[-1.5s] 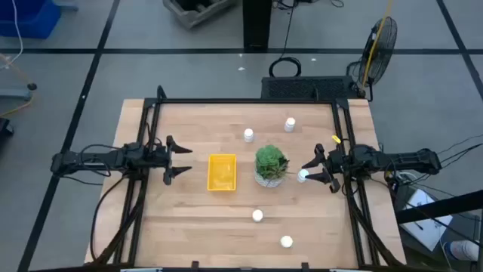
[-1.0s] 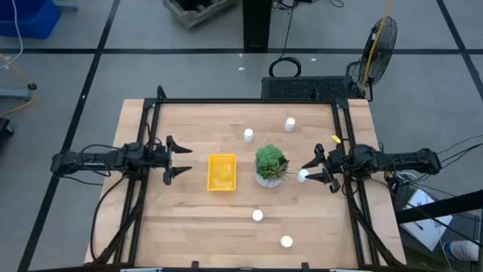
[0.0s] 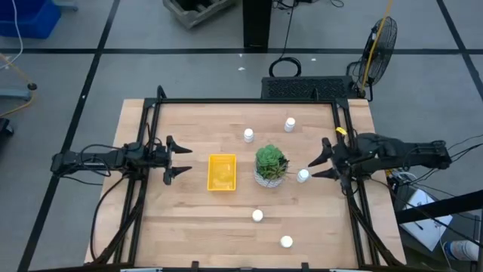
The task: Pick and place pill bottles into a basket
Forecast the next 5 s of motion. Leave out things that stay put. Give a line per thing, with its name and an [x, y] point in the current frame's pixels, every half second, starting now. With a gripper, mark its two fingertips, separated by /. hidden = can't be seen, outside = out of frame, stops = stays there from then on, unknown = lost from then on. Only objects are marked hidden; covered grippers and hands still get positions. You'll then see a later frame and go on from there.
robot's right gripper: [310, 176]/[307, 167] [308, 168]/[307, 159] [309, 167]/[309, 159] [306, 174]/[305, 165] [306, 179]/[306, 167] [303, 182]/[303, 169] stops

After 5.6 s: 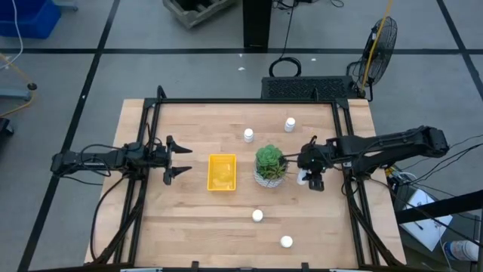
white pill bottle: [303, 177] [308, 162] [293, 147] [272, 147] [250, 148] [239, 156] [231, 167] [225, 176] [226, 178] stops
robot's right gripper: [303, 179]/[303, 172] [307, 164]/[307, 157] [293, 152]/[292, 144] [269, 142]/[267, 133] [249, 149]/[246, 141] [242, 158]/[238, 150] [233, 166]/[229, 157] [227, 179]/[223, 172] [227, 179]/[223, 172] [229, 182]/[225, 175] [230, 184]/[226, 177]

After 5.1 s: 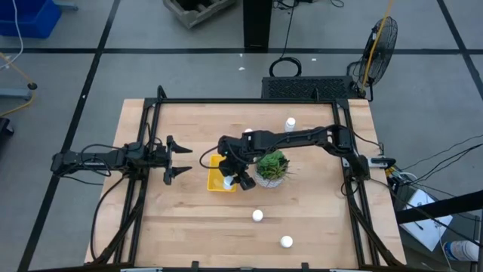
white pill bottle: [228, 182] [228, 182] [228, 171] [229, 163] stops
robot's right gripper: [230, 184]/[227, 177] [230, 184]/[225, 177] [229, 173]/[226, 167] [232, 164]/[229, 157] [232, 167]/[228, 160] [232, 167]/[228, 160] [231, 167]/[228, 161] [232, 168]/[228, 160] [229, 166]/[224, 157] [239, 149]/[236, 138] [266, 128]/[266, 115]

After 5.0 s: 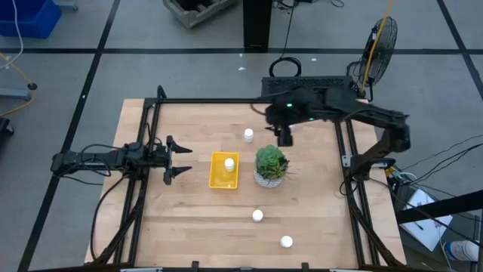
robot's right gripper: [266, 128]/[266, 115] [288, 118]/[291, 106] [302, 125]/[309, 115] [299, 129]/[306, 123] [298, 136]/[304, 128] [297, 132]/[305, 124] [293, 136]/[301, 128] [288, 134]/[296, 125] [286, 130]/[294, 122] stops

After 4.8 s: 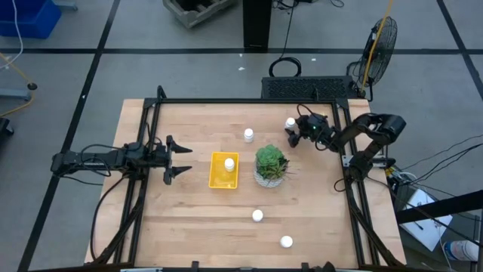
white pill bottle: [290, 125] [290, 125] [289, 125] [285, 125] [281, 125] [277, 125] [258, 139] [246, 149] [241, 156] stops
robot's left gripper: [193, 152]/[192, 167] [193, 152]/[192, 167] [193, 152]/[192, 167] [193, 152]/[192, 167] [193, 152]/[192, 167] [193, 152]/[192, 167] [193, 152]/[192, 166] [192, 149]/[192, 164] [207, 146]/[207, 163] [228, 151]/[226, 168] [238, 151]/[236, 168]
robot's right gripper: [285, 128]/[293, 120] [284, 128]/[292, 120] [284, 129]/[288, 124] [289, 123]/[293, 119] [291, 116]/[295, 110] [271, 130]/[273, 122] [252, 145]/[252, 137] [239, 159]/[239, 151] [238, 164]/[237, 155] stops

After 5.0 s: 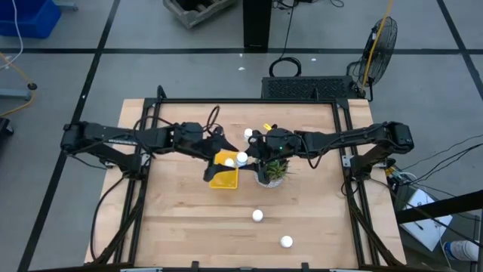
white pill bottle: [241, 159] [241, 160] [242, 160] [242, 161] [242, 162] [242, 162] [242, 162] [241, 163] [240, 163] [236, 163] [235, 168]
robot's left gripper: [238, 151]/[236, 168] [237, 148]/[235, 166] [242, 148]/[240, 165] [244, 149]/[241, 166] [246, 155]/[242, 172] [248, 155]/[244, 173] [247, 156]/[245, 167] [245, 157]/[244, 166] [245, 156]/[244, 165] [239, 156]/[238, 165] [239, 164]/[237, 172]
robot's right gripper: [239, 167]/[238, 159] [239, 168]/[238, 160] [239, 168]/[238, 160] [239, 169]/[238, 160] [239, 168]/[238, 160] [240, 170]/[239, 162] [240, 170]/[239, 162] [241, 171]/[239, 161] [247, 165]/[246, 150] [260, 151]/[260, 137] [264, 151]/[265, 137]

